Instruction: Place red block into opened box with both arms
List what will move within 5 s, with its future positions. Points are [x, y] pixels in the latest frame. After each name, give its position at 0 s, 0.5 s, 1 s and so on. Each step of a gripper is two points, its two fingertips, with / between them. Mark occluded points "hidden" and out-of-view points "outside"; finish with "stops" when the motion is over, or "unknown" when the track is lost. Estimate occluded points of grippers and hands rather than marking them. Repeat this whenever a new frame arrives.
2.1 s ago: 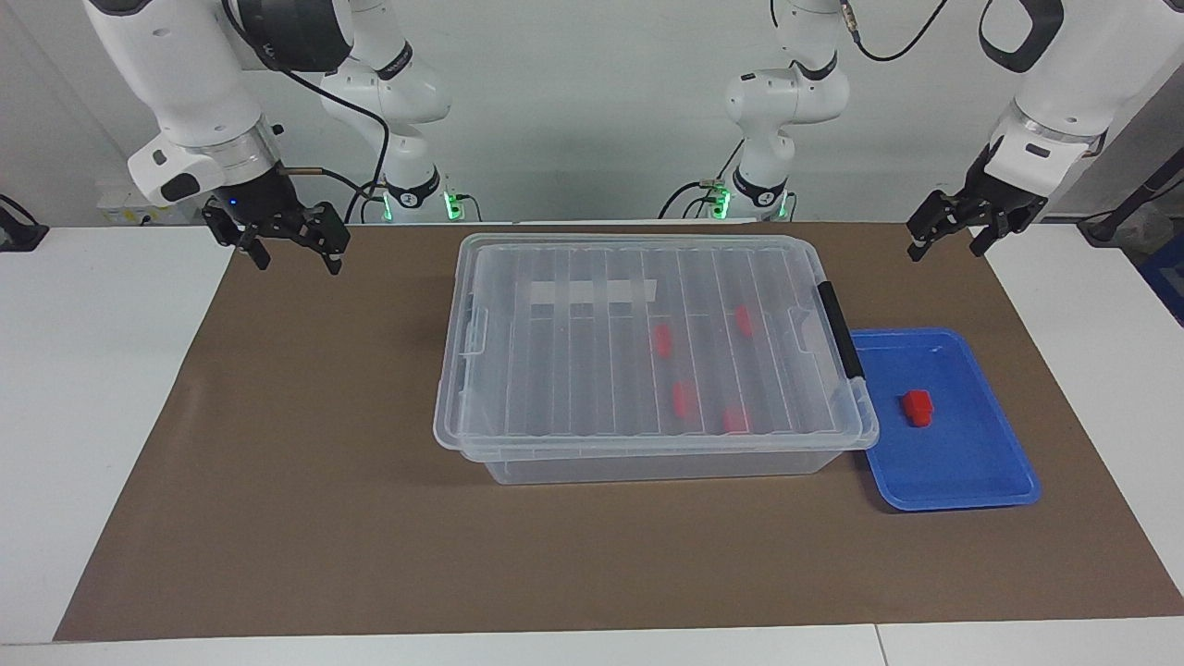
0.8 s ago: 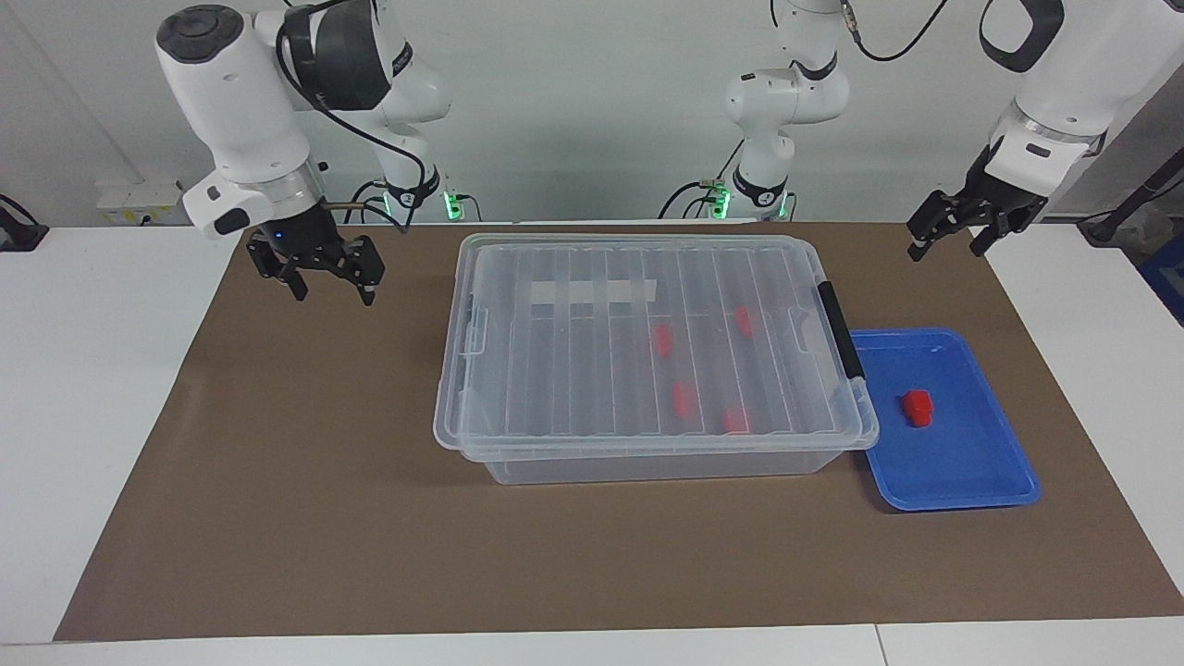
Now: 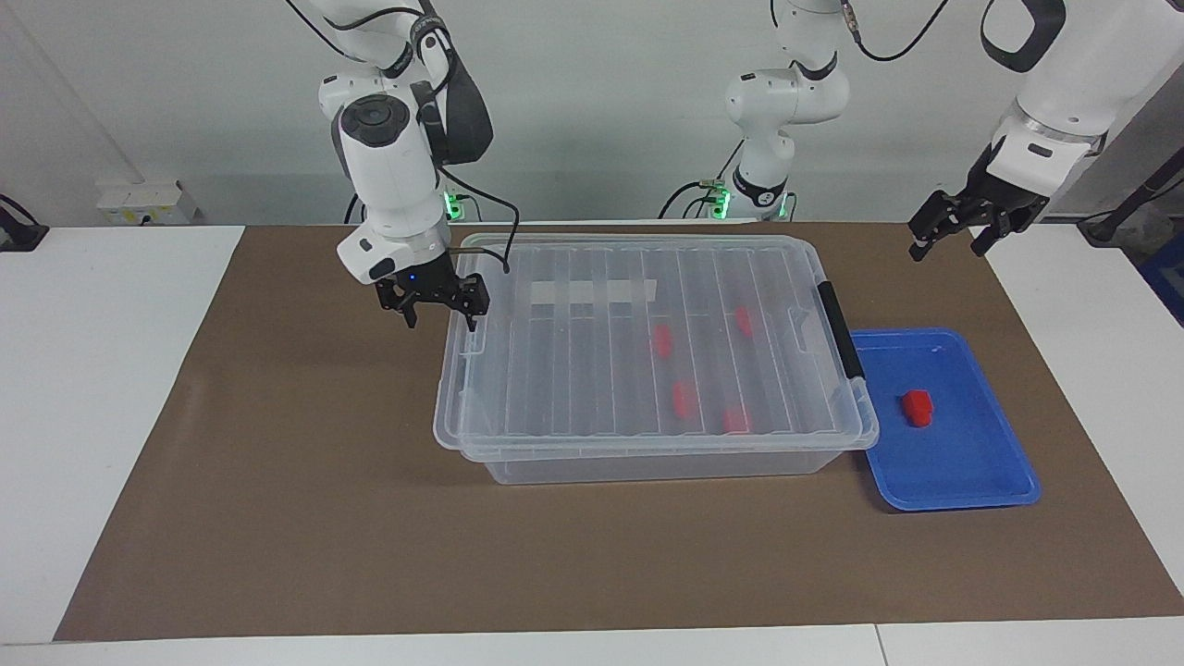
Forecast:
clear plastic lid: [644, 337] [638, 337] [593, 337] [561, 339] [512, 339] [503, 339] stops
red block: [918, 407] [918, 407] [918, 407] [918, 407] [918, 407] [918, 407] [918, 407] [918, 407] [926, 404] [936, 362] [879, 356]
robot's left gripper: [921, 255]/[978, 250] [921, 255]/[978, 250] [919, 255]/[976, 250] [931, 260]/[989, 254] [945, 295]/[1000, 287] [919, 366]/[971, 361] [908, 400]/[959, 401] [907, 405]/[942, 406] [914, 401]/[932, 400] [924, 354]/[940, 350] [831, 352]/[844, 343]
robot's right gripper: [415, 324]/[470, 327] [402, 326]/[457, 329] [347, 336]/[405, 332] [306, 338]/[365, 331] [277, 339]/[336, 330] [268, 339]/[328, 329] [259, 338]/[319, 329] [247, 309]/[311, 305] [282, 274]/[350, 278] [268, 255]/[337, 262] [255, 253]/[321, 260]

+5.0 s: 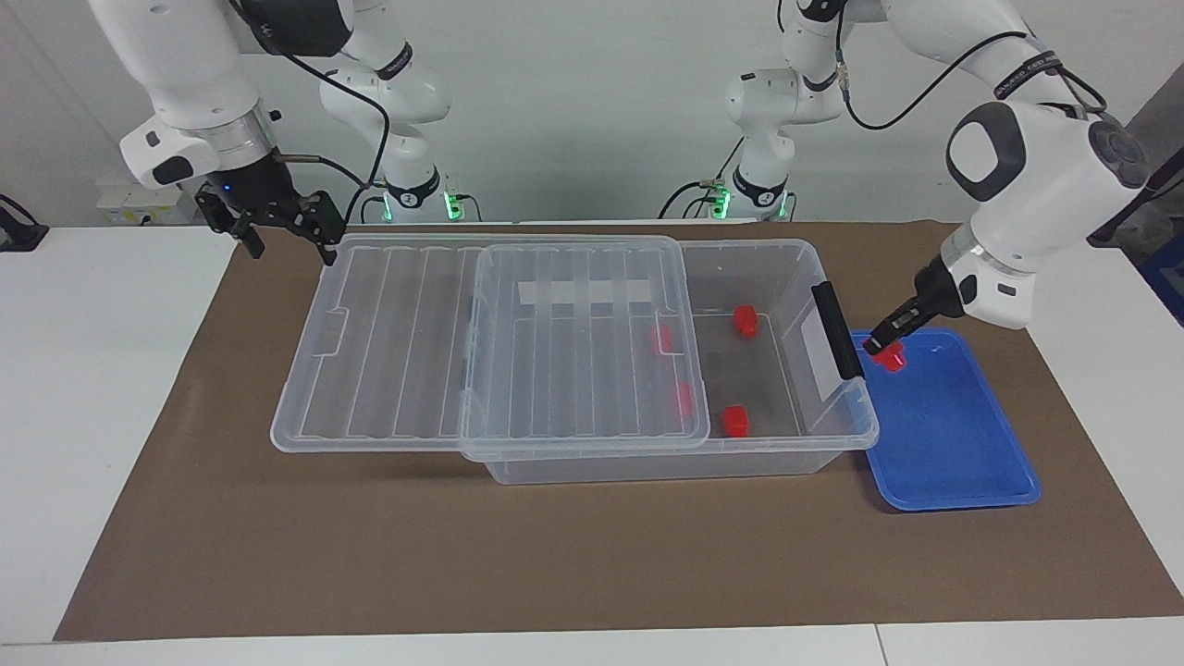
clear plastic lid: [498, 339] [498, 339] [498, 339] [498, 339] [498, 339] [498, 339] [498, 339] [498, 339] [505, 339] [529, 339] [582, 339]
red block: [888, 355] [790, 359] [754, 355] [744, 364] [738, 375] stops
robot's left gripper: [841, 352]/[853, 343] [738, 367]/[753, 360] [743, 352]/[759, 347] [727, 367]/[742, 363] [725, 375]/[741, 372] [725, 376]/[741, 372] [735, 361]/[765, 353] [852, 301]/[907, 291] [915, 277]/[973, 272] [910, 280]/[967, 276] [906, 283]/[963, 279]
robot's right gripper: [257, 253]/[323, 260] [255, 254]/[321, 262] [256, 253]/[322, 261] [258, 253]/[324, 260] [256, 255]/[322, 263] [272, 285]/[307, 289] [281, 317]/[281, 317] [283, 343]/[284, 343] [300, 350]/[301, 350] [339, 350]/[340, 350] [390, 345]/[391, 345]

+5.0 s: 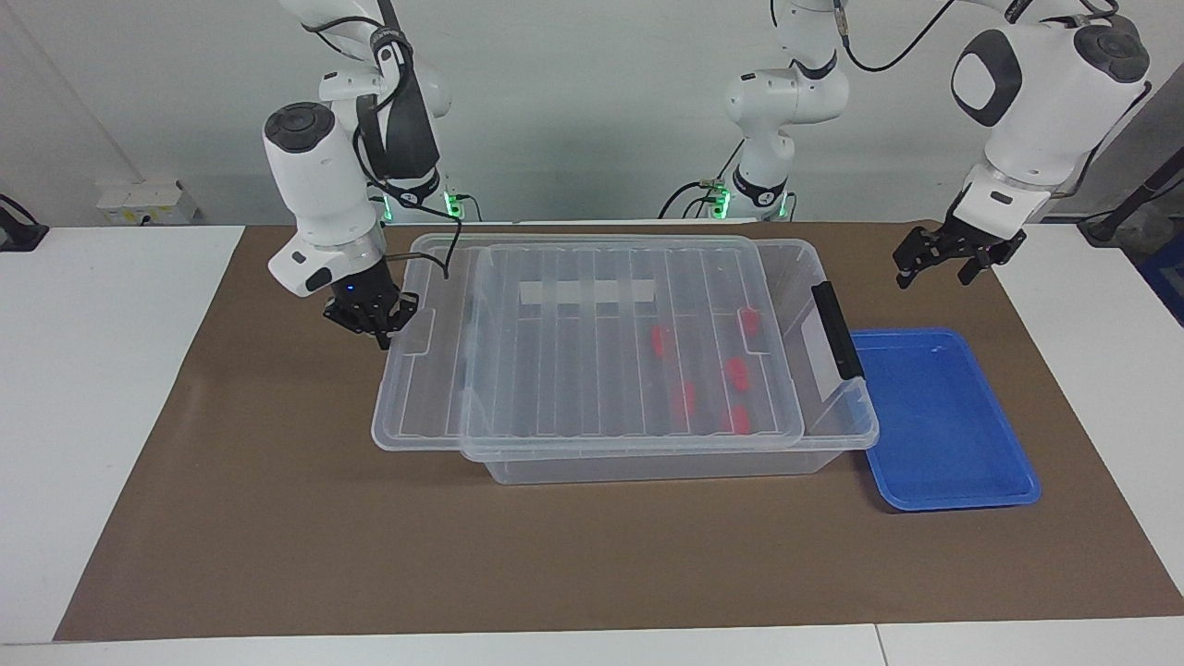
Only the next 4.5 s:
clear plastic lid: [585, 339] [644, 337] stops
robot's left gripper: [906, 283]/[963, 279] [905, 283]/[963, 279] [915, 267]/[974, 263] [925, 222]/[987, 219] [922, 230]/[983, 227] stops
robot's right gripper: [393, 344]/[393, 344] [442, 336]/[442, 336] [446, 335]/[446, 335] [386, 331]/[389, 331] [297, 282]/[351, 288] [279, 268]/[344, 276] stops

